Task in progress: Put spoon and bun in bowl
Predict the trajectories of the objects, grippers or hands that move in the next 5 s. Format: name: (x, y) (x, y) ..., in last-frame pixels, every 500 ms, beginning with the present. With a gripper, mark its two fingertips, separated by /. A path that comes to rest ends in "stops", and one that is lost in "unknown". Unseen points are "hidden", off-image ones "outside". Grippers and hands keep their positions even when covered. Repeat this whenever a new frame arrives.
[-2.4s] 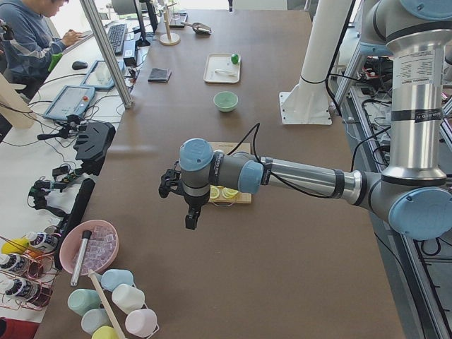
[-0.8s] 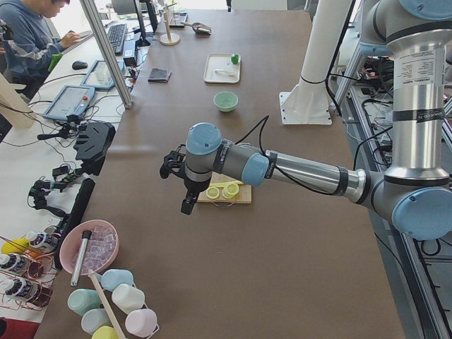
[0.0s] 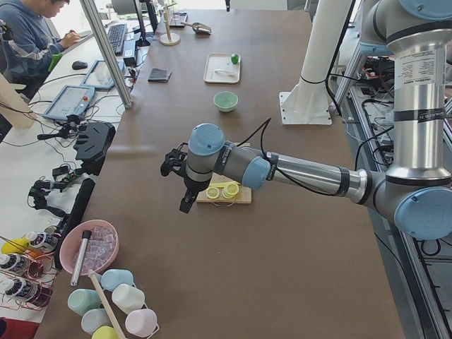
white spoon: (226, 72) (226, 72) (226, 72) (226, 72) (226, 72) (226, 72) (226, 72) (225, 73) (224, 73) (222, 76) (219, 84)
left gripper: (183, 213)/(185, 209) (182, 207)/(184, 204) (184, 195)/(186, 192) (188, 178)/(190, 175) (186, 168)/(189, 165) (187, 166)/(189, 164) (187, 165)/(189, 162) (187, 164)/(190, 162) (188, 164)/(190, 161) (191, 162)/(194, 159) (205, 158)/(208, 156)
right gripper: (227, 12)/(229, 11) (225, 13)/(227, 12) (223, 23)/(225, 22) (220, 41)/(222, 39) (223, 62)/(225, 61) (224, 69)/(225, 67) (223, 74)/(225, 71) (222, 74)/(223, 72) (220, 75)/(222, 72) (218, 77)/(219, 75) (213, 84)/(215, 82)

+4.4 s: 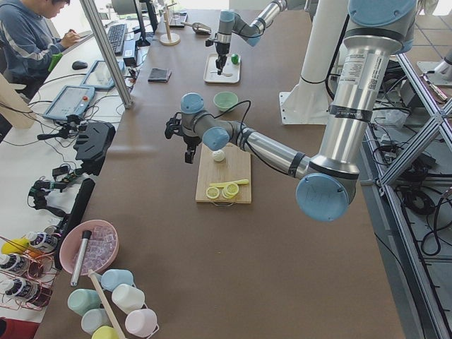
white spoon: (223, 73) (219, 83) (217, 87) (216, 91) (218, 95) (220, 99) stops
white bun: (219, 155) (219, 155) (219, 150) (219, 145) (222, 120) (225, 98) (225, 100) (226, 103) stops
left gripper: (188, 163)/(190, 160) (203, 159)/(205, 157) (210, 154)/(213, 152) (215, 148)/(220, 148) (219, 121)/(223, 120) (219, 103)/(222, 101) (203, 128)/(206, 126) (188, 154)/(191, 151) (179, 181)/(182, 178) (183, 208)/(186, 205) (186, 234)/(189, 230)
right gripper: (219, 75)/(220, 73) (213, 82)/(215, 81) (213, 86)/(215, 84) (213, 88)/(216, 87) (213, 75)/(215, 73) (213, 59)/(215, 58) (216, 45)/(218, 44) (219, 31)/(220, 30) (219, 19)/(221, 18) (216, 10)/(218, 9) (214, 3)/(216, 2)

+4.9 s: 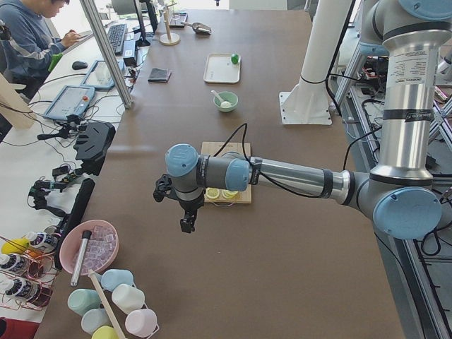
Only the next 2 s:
left gripper: (186, 233)/(189, 230) (191, 239)/(193, 235) (190, 242)/(192, 238) (188, 245)/(190, 241) (187, 246)/(189, 243)
right gripper: (214, 2)/(216, 1) (214, 9)/(216, 8) stops

